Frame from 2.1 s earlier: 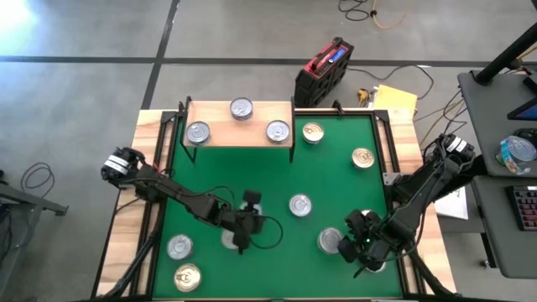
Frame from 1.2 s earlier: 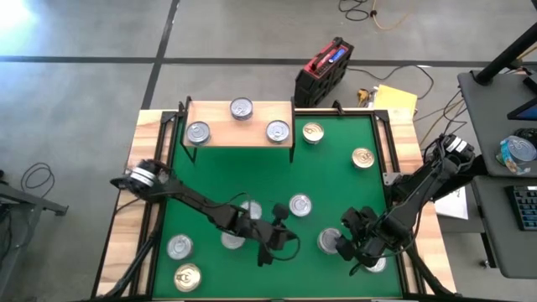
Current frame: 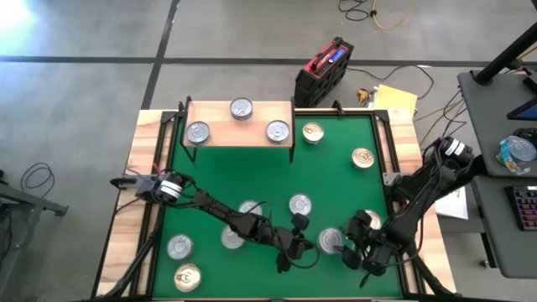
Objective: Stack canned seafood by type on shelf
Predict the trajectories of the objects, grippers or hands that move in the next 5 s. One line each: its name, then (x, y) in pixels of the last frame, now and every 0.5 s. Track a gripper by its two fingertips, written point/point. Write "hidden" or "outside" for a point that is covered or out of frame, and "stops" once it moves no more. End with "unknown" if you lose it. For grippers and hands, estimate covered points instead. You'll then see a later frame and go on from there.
silver seafood can: (331, 240) (329, 241) (328, 244) (325, 243) (323, 242) (323, 242) (323, 242) (322, 241) (320, 242) (318, 244) (316, 244)
silver can with plain top: (329, 242) (328, 242) (326, 246) (324, 244) (322, 243) stops
robot's left gripper: (314, 246)/(314, 246) (313, 244)/(313, 244) (315, 242)/(315, 242) (316, 238)/(316, 238) (317, 227)/(317, 227) (303, 230)/(303, 230) (301, 244)/(301, 244) (308, 245)/(308, 245) stops
robot's right gripper: (335, 246)/(340, 230) (330, 250)/(336, 232) (324, 245)/(329, 233) (325, 238)/(326, 235) (327, 227)/(327, 227) (341, 234)/(341, 234) (340, 241)/(341, 241) (337, 239)/(337, 239) (332, 239)/(332, 239) (330, 238)/(330, 238) (325, 243)/(328, 240)

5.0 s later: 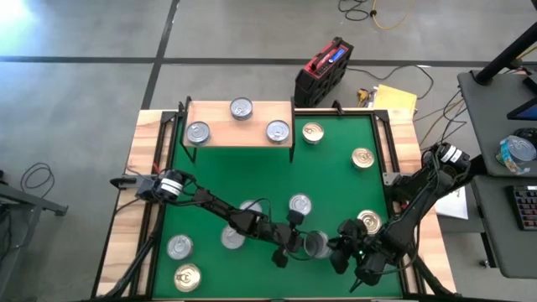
silver seafood can: (316, 244) (315, 243) (315, 243) (314, 243) (313, 240) (315, 236) (317, 235) (318, 235) (321, 229) (323, 217) (317, 206)
robot's left gripper: (309, 241)/(309, 241) (309, 240)/(309, 240) (308, 241)/(308, 241) (308, 239)/(308, 239) (309, 233)/(309, 233) (312, 229)/(312, 229) (314, 228)/(314, 228) (313, 227)/(313, 227) (307, 230)/(307, 230) (277, 219)/(277, 219) (257, 208)/(257, 208)
robot's right gripper: (325, 243)/(328, 240) (322, 245)/(329, 236) (320, 243)/(330, 235) (319, 245)/(329, 236) (315, 244)/(324, 235) (313, 239)/(323, 230) (311, 235)/(321, 225) (314, 236)/(320, 229) (318, 235)/(322, 229) (318, 219)/(321, 213) (307, 211)/(311, 207)

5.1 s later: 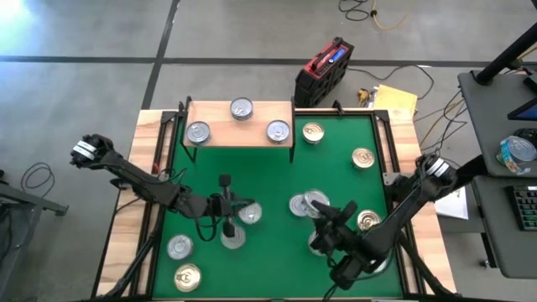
silver seafood can: (315, 204) (308, 184) (279, 198) (269, 213) stops
robot's left gripper: (255, 200)/(255, 200) (250, 184)/(250, 184) (239, 190)/(239, 190) (239, 238)/(239, 239) (254, 227)/(252, 230) (254, 221)/(252, 223) (258, 215)/(256, 217) (260, 216)/(259, 216) (262, 211)/(261, 212) stops
robot's right gripper: (309, 208)/(313, 203) (300, 189)/(303, 183) (274, 192)/(274, 190) (264, 210)/(262, 208) (264, 209)/(262, 207) (264, 209)/(262, 207) (263, 209)/(262, 207) (262, 207)/(262, 207) (261, 204)/(260, 203) stops

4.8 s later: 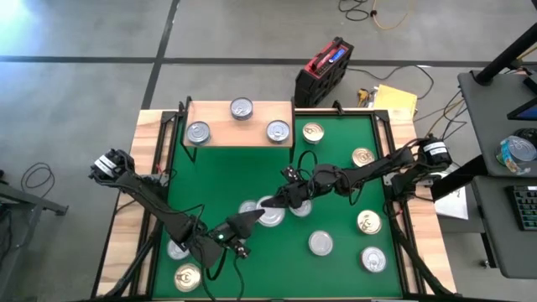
silver seafood can: (270, 211) (268, 211) (253, 187) (237, 164) (225, 145) (225, 142) (226, 139) stops
robot's left gripper: (264, 210)/(262, 210) (262, 210)/(260, 211) (244, 192)/(244, 196) (222, 155)/(224, 161) (221, 143)/(223, 149) (220, 139)/(222, 145) (222, 140)/(223, 146) (222, 140)/(223, 148) (222, 139)/(224, 149) stops
robot's right gripper: (261, 203)/(260, 203) (260, 196)/(259, 195) (266, 193)/(263, 190) (282, 188)/(280, 180) (284, 190)/(282, 181) stops

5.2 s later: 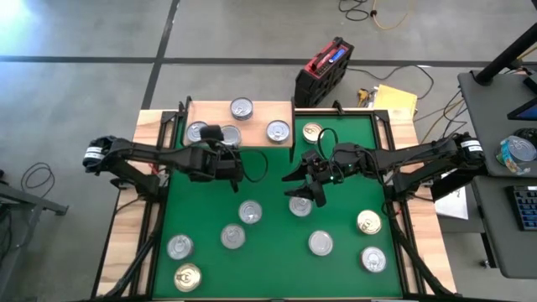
robot's left gripper: (222, 133)/(226, 146) (221, 128)/(225, 141) (220, 144)/(223, 155) (229, 164)/(229, 164) (230, 145)/(230, 145) (229, 140)/(229, 140) (229, 133)/(229, 133) (229, 133)/(229, 133) (228, 135)/(228, 135) (226, 133)/(226, 133) (223, 133)/(223, 133)
robot's right gripper: (285, 193)/(282, 180) (285, 193)/(282, 180) (284, 192)/(282, 181) (286, 199)/(285, 196) stops

